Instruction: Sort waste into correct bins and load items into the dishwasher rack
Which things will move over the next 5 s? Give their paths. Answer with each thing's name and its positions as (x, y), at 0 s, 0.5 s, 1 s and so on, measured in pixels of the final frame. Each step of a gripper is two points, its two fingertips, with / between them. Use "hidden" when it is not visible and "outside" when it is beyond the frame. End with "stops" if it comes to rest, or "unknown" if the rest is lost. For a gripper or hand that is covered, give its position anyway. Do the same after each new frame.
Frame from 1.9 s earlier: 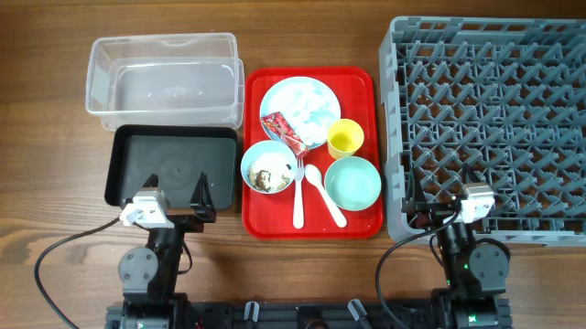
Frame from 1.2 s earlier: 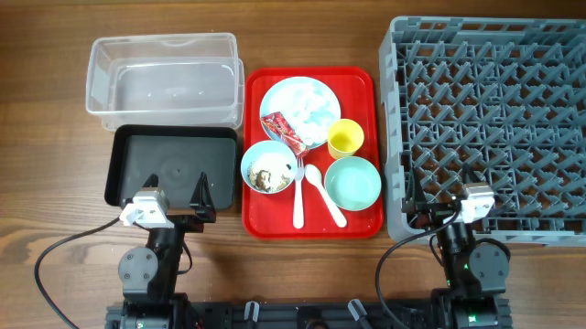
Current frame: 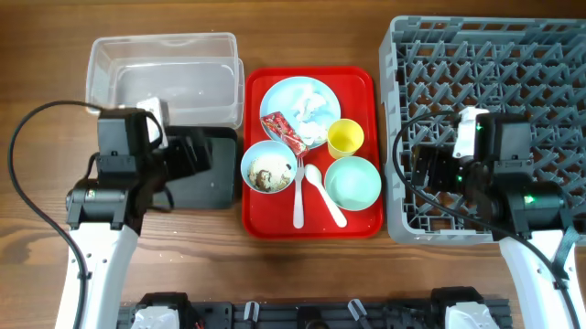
crumpled white napkin: (308, 103) (308, 103) (309, 103) hidden (181, 93) (181, 93) (181, 93) hidden hidden (179, 90) hidden
small crumpled white napkin: (311, 133) (311, 133) (311, 133) (311, 133) (311, 133) hidden hidden hidden hidden (153, 97) hidden
red wrapper: (284, 133) (284, 133) (284, 133) (284, 133) (284, 133) (284, 133) (281, 135) (267, 133) (263, 133) hidden hidden
robot's left gripper: (164, 157)/(209, 146) (263, 70)/(305, 75) (298, 117)/(298, 117) (183, 68)/(200, 66) (284, 108)/(314, 122) (305, 130)/(319, 138) (289, 102)/(289, 102) (161, 79)/(182, 72) (263, 120)/(283, 114) (268, 134)/(269, 133) (266, 104)/(266, 104)

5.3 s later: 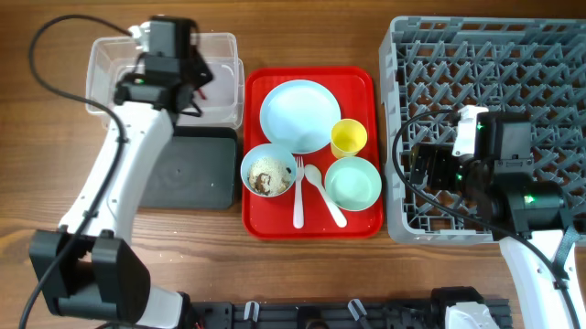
red wrapper: (196, 91) (139, 109) stops
light blue bowl: (268, 170) (268, 170) (268, 170) (264, 174) (221, 170) (200, 162) (194, 151) (189, 140) (245, 156) (270, 169) (272, 171)
rice and food scraps: (268, 176) (268, 176) (268, 176) (265, 180) (205, 185) (183, 185) (185, 180) (188, 175) stops
robot's left gripper: (191, 68)/(191, 68) (196, 95)/(217, 88) (291, 176)/(308, 178) (290, 178)/(290, 178) (219, 145)/(219, 145) (198, 147)/(198, 147) (192, 133)/(192, 133) (182, 131)/(182, 131) (247, 147)/(247, 147) (290, 175)/(303, 178) (319, 129)/(335, 131)

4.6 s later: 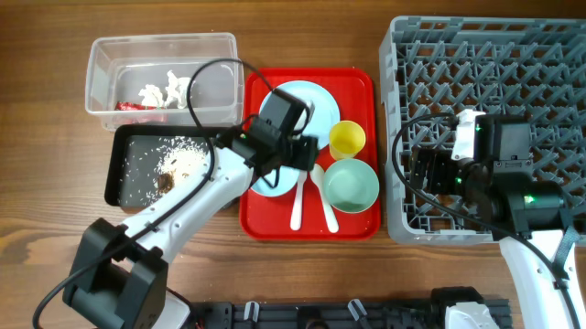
yellow cup: (347, 140) (348, 138) (342, 124) (337, 109) (377, 121) (458, 133) (539, 144) (566, 166) (573, 181) stops
mint green bowl: (351, 186) (352, 189) (353, 191) (353, 191) (353, 191) (353, 191) (353, 191) (353, 191) (353, 191) (353, 191) (359, 156)
robot's left gripper: (296, 150)/(317, 155) (324, 133)/(333, 134) (318, 100)/(318, 100) (329, 119)/(329, 119) (337, 127)/(338, 127) (326, 132)/(337, 122) (228, 127)/(254, 122) (225, 131)/(252, 126) (216, 137)/(249, 130) (207, 141)/(243, 132) (206, 141)/(243, 132)
robot's right gripper: (413, 159)/(463, 162) (413, 159)/(463, 161) (403, 128)/(450, 132) (345, 132)/(358, 112) (347, 128)/(354, 114) (355, 131)/(372, 126) (529, 127)/(560, 145) outside (548, 78)/(576, 107) (347, 162)/(380, 145) (359, 176)/(363, 175)

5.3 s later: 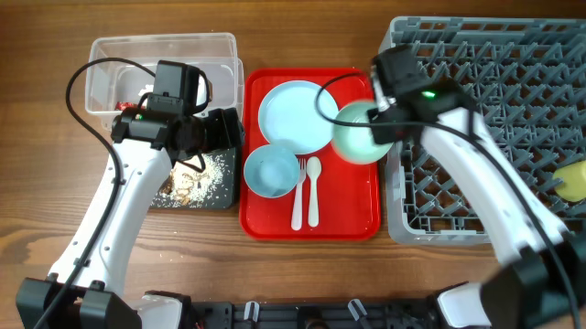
light blue bowl: (272, 171) (272, 171) (272, 171) (272, 171) (272, 171) (304, 133) (408, 58) (529, 59) (508, 67) (482, 73) (482, 73)
mint green bowl: (363, 133) hidden hidden hidden (557, 98) stops
light blue plate: (299, 117) (299, 117) (299, 117) (299, 117) (299, 117) (299, 116) (299, 115) (299, 115) (299, 115) (299, 115) (310, 105)
robot's left gripper: (206, 141)/(243, 132) (205, 142)/(243, 132) (205, 139)/(243, 130) (205, 138)/(243, 128) (147, 171)/(184, 141) stops
robot's right gripper: (392, 121)/(393, 121) outside outside (508, 64)/(552, 63) (295, 157)/(323, 147) (301, 170)/(301, 170) (519, 17)/(519, 17) (554, 57)/(555, 57) (480, 89)/(505, 85) (330, 91)/(359, 86) (335, 125)/(336, 125)

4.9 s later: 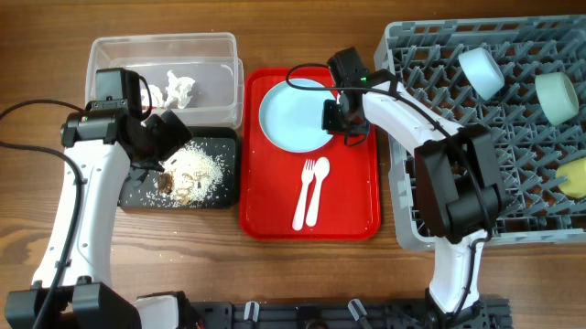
light blue plate: (299, 115) (375, 37) (430, 71) (443, 79) (445, 80) stops
white plastic spoon: (318, 191) (318, 191) (318, 191) (321, 190) (326, 188) (331, 186) (333, 183) (335, 180) (337, 177) hidden hidden
robot's right gripper: (333, 126)/(339, 127) (432, 28)/(432, 28) (495, 56)/(495, 56) (400, 75)/(428, 75) (312, 174)/(335, 174) (335, 170)/(351, 172) (335, 151)/(341, 152) (326, 146)/(342, 147) (335, 160)/(348, 159) (432, 114)/(447, 113) (391, 105)/(420, 103)

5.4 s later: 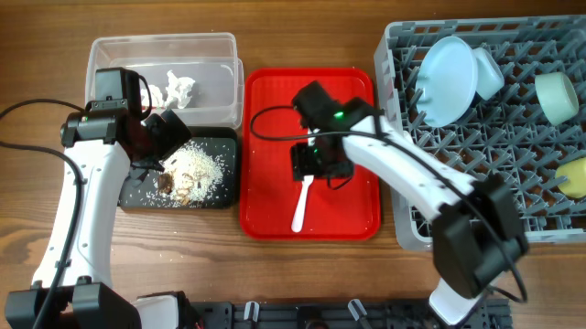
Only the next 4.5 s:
white plastic fork: (303, 196) (311, 195) (355, 176) (398, 157) (416, 150) stops
robot's left gripper: (149, 169)/(185, 138) (149, 169)/(185, 138) (150, 168)/(187, 137) (195, 152)/(240, 141) (176, 188)/(223, 179) (165, 196)/(214, 189) (165, 196)/(214, 190) (165, 196)/(214, 190) (165, 197)/(214, 190) (155, 172)/(199, 170)
robot's right gripper: (295, 174)/(323, 173) (309, 188)/(311, 188) (424, 119)/(428, 119) (407, 102)/(443, 105) (417, 151)/(466, 149) (419, 165)/(465, 169) (419, 175)/(471, 165) (403, 174)/(454, 162) stops

